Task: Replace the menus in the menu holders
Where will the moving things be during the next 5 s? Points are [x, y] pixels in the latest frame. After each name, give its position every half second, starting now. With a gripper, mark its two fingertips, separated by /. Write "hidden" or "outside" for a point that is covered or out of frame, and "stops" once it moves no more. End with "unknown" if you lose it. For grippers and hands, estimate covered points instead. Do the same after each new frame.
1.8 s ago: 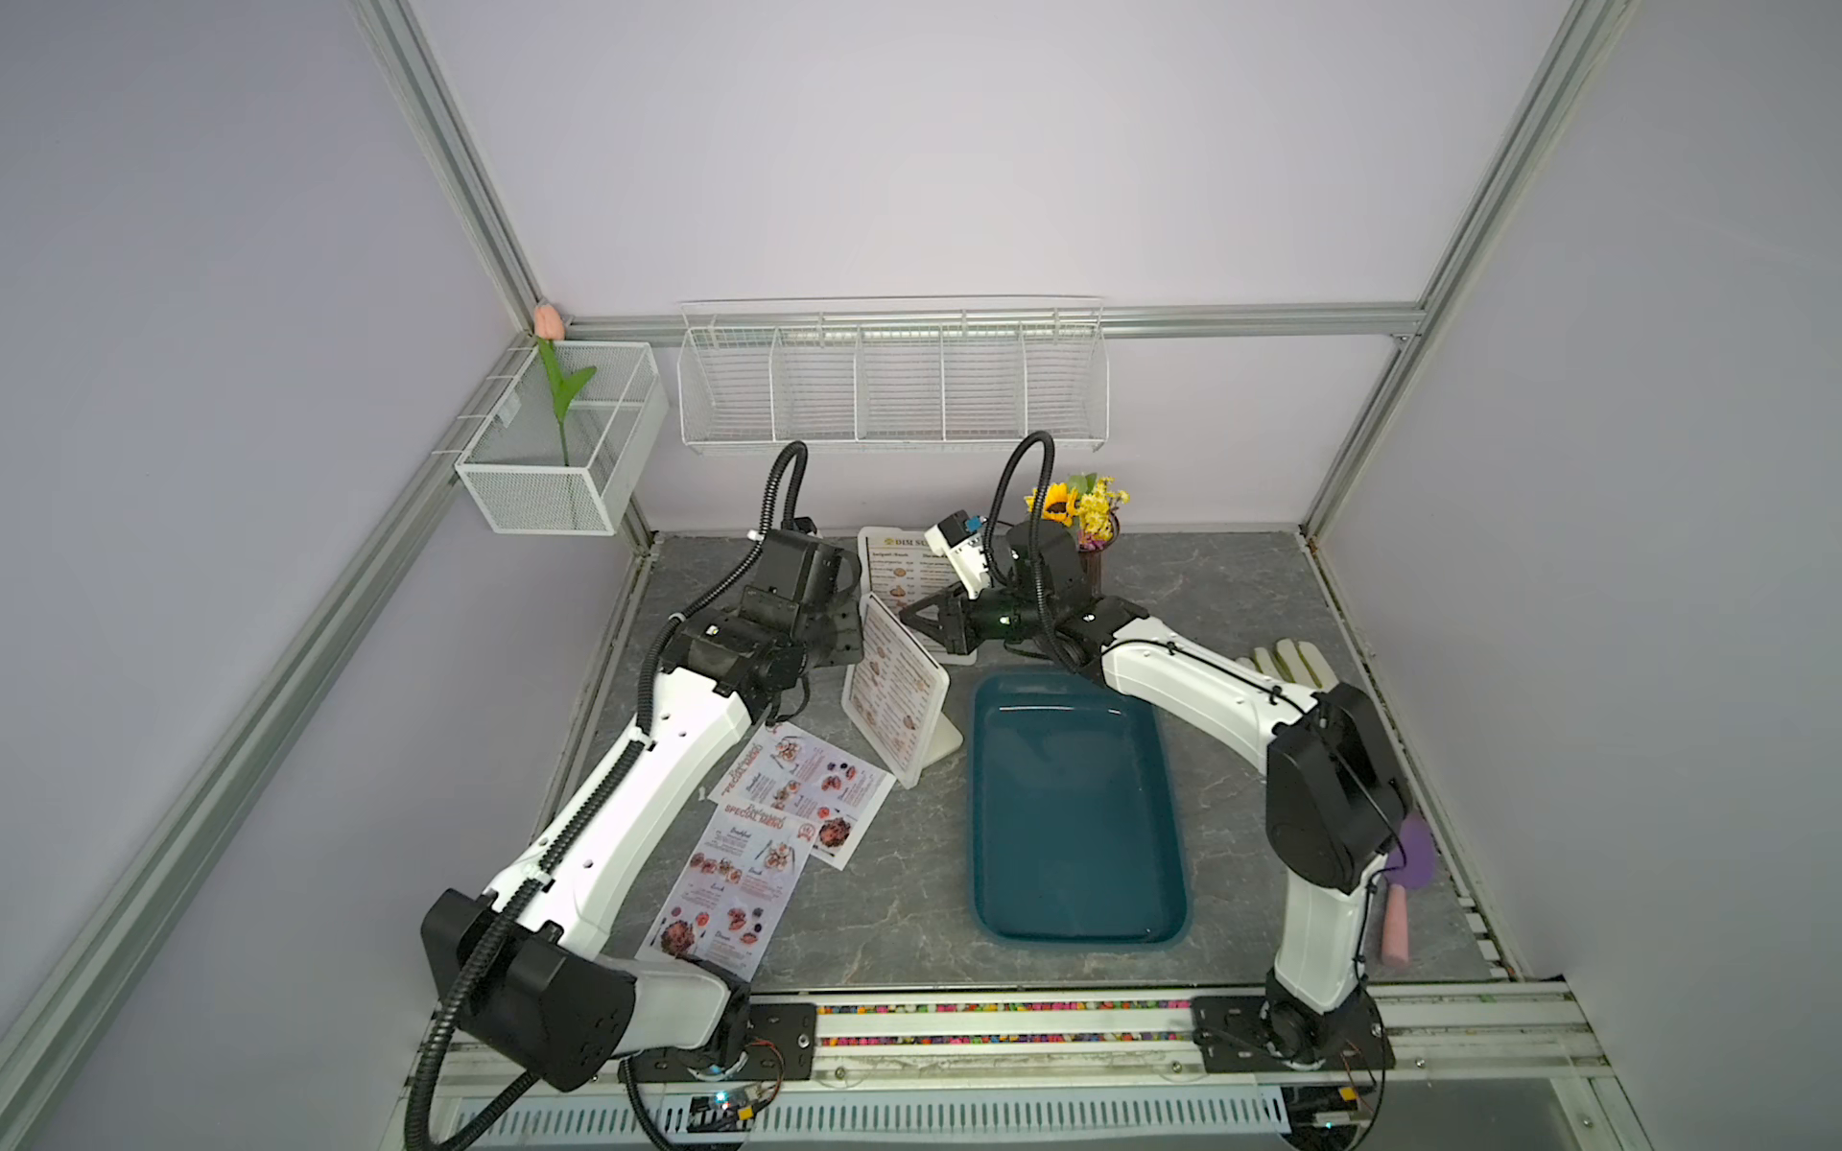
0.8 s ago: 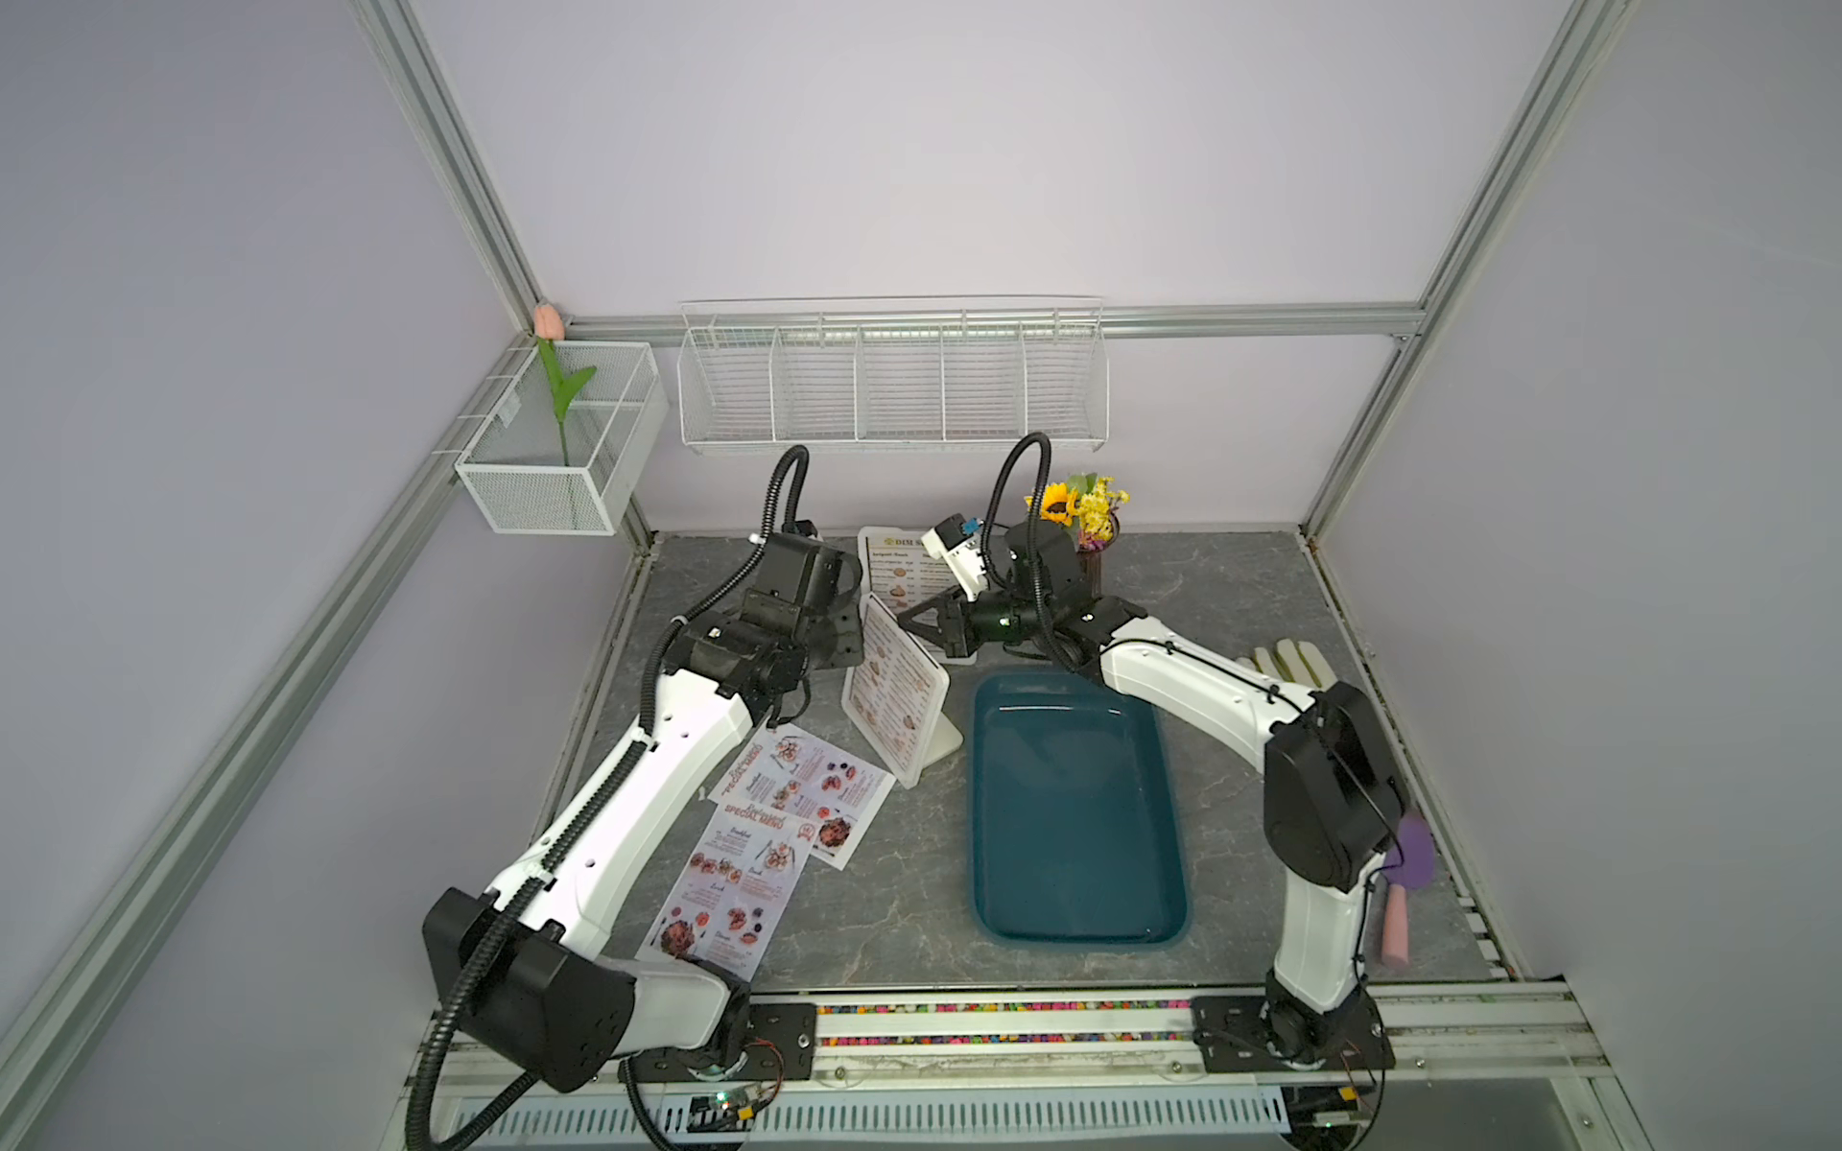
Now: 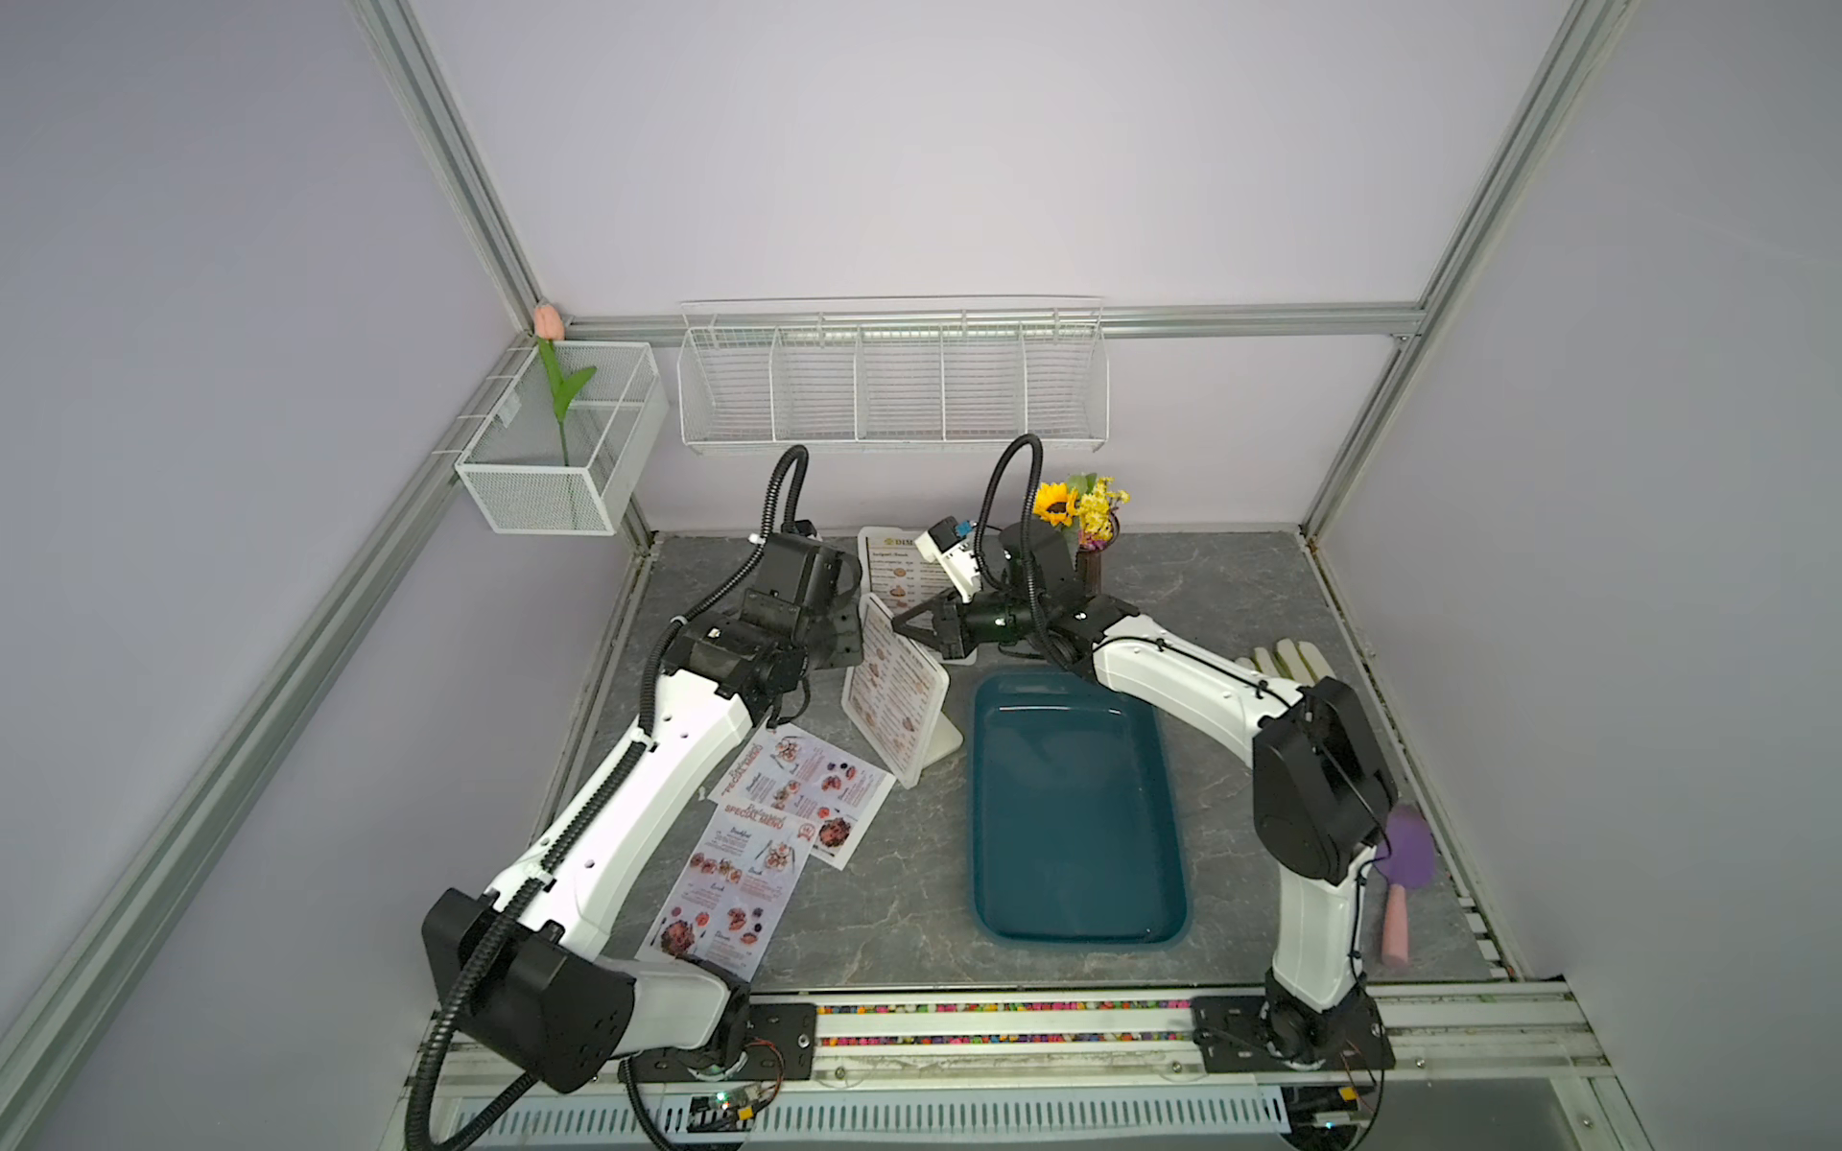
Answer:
left gripper: [855, 659]/[864, 645] [855, 659]/[864, 645] [840, 644]/[847, 626] [831, 636]/[836, 616] [830, 637]/[835, 617] [832, 639]/[838, 619] [834, 637]/[840, 618] [845, 632]/[852, 616] [847, 624]/[854, 608] [797, 646]/[794, 624] [761, 704]/[752, 679]
right gripper: [892, 624]/[898, 616] [887, 622]/[892, 613] [916, 672]/[913, 658] [940, 698]/[932, 681] [957, 689]/[949, 672] [968, 667]/[960, 650] [964, 657]/[956, 640] [966, 654]/[958, 636] [980, 658]/[972, 637] [1076, 678]/[1071, 645] [1179, 728]/[1177, 687]

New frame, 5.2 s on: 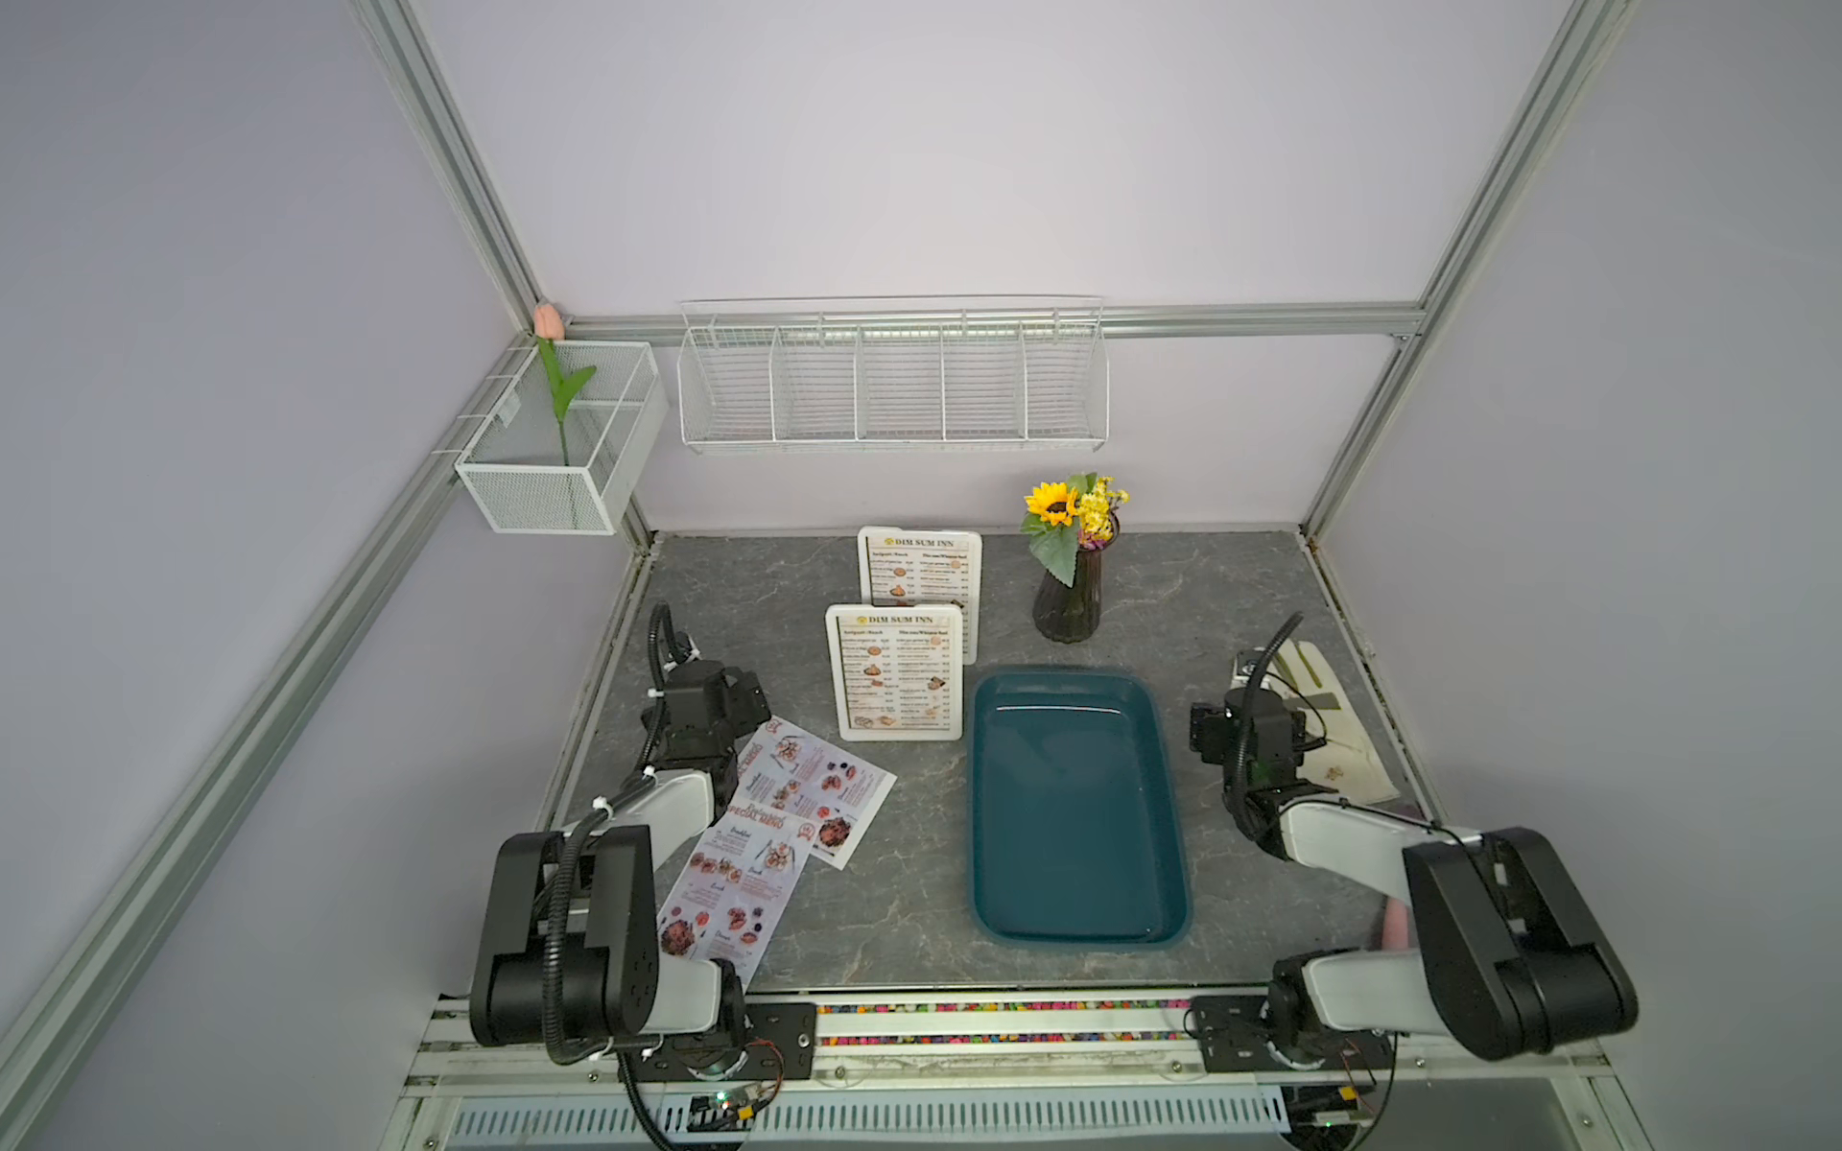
left gripper: [766, 722]/[757, 696] [745, 665]/[737, 639] [770, 675]/[759, 645] [781, 683]/[770, 652] [783, 688]/[771, 656] [779, 683]/[769, 655] [765, 695]/[756, 669] [763, 719]/[754, 693] [775, 712]/[759, 672] stops
right gripper: [1194, 751]/[1192, 711] [1120, 604]/[1120, 567] [1007, 584]/[1002, 546] [960, 564]/[954, 527] [960, 552]/[954, 515] [999, 559]/[995, 523] [1108, 641]/[1103, 604] [1189, 725]/[1189, 688] stops

